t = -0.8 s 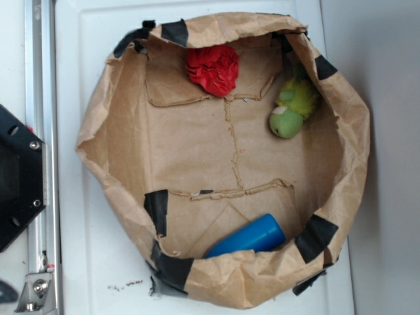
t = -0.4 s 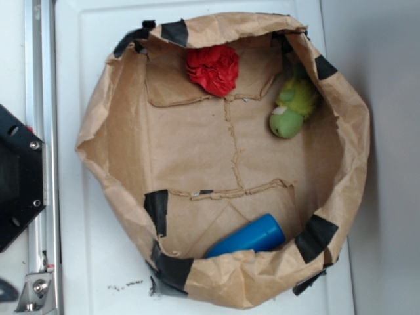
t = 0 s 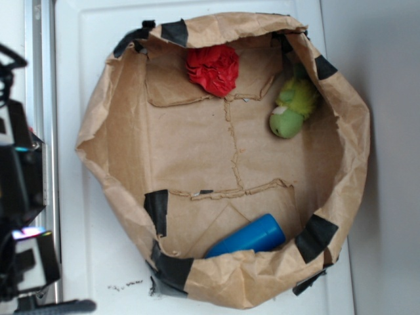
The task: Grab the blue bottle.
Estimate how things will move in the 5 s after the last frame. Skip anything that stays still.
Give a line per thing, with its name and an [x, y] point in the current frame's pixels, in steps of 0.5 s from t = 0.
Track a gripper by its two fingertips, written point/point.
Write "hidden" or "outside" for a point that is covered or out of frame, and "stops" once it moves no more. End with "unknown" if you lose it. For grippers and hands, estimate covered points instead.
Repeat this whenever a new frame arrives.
blue plastic bottle: [239, 245] [239, 245] [239, 245] [239, 245] [239, 245] [239, 245] [239, 245] [239, 245] [239, 245] [233, 240] [227, 233]
robot's right gripper: [14, 155]/[30, 258] [83, 134]/[115, 208] [156, 148]/[182, 226] [186, 168]/[210, 238] [203, 137]/[227, 197] [218, 179]/[244, 237] [225, 199]/[250, 258] [228, 204]/[254, 262] [234, 208]/[259, 264] [229, 213]/[250, 267] [230, 214]/[249, 260]

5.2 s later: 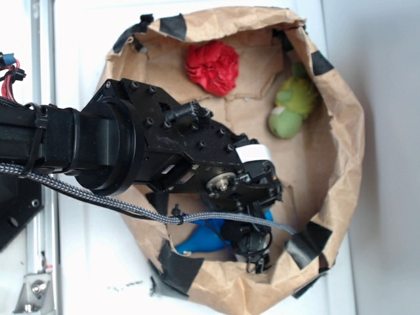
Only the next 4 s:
blue plastic bottle: [227, 232] [223, 209] [215, 170] [199, 134] [180, 136] [190, 122] [200, 109] [196, 113] [194, 122]
robot's right gripper: [231, 217]/[248, 258] [231, 215]/[248, 257] [227, 147]/[248, 193] [212, 86]/[240, 142] [182, 101]/[234, 144] [219, 108]/[242, 169] [234, 82]/[229, 151] [230, 85]/[228, 153] [225, 94]/[229, 161]

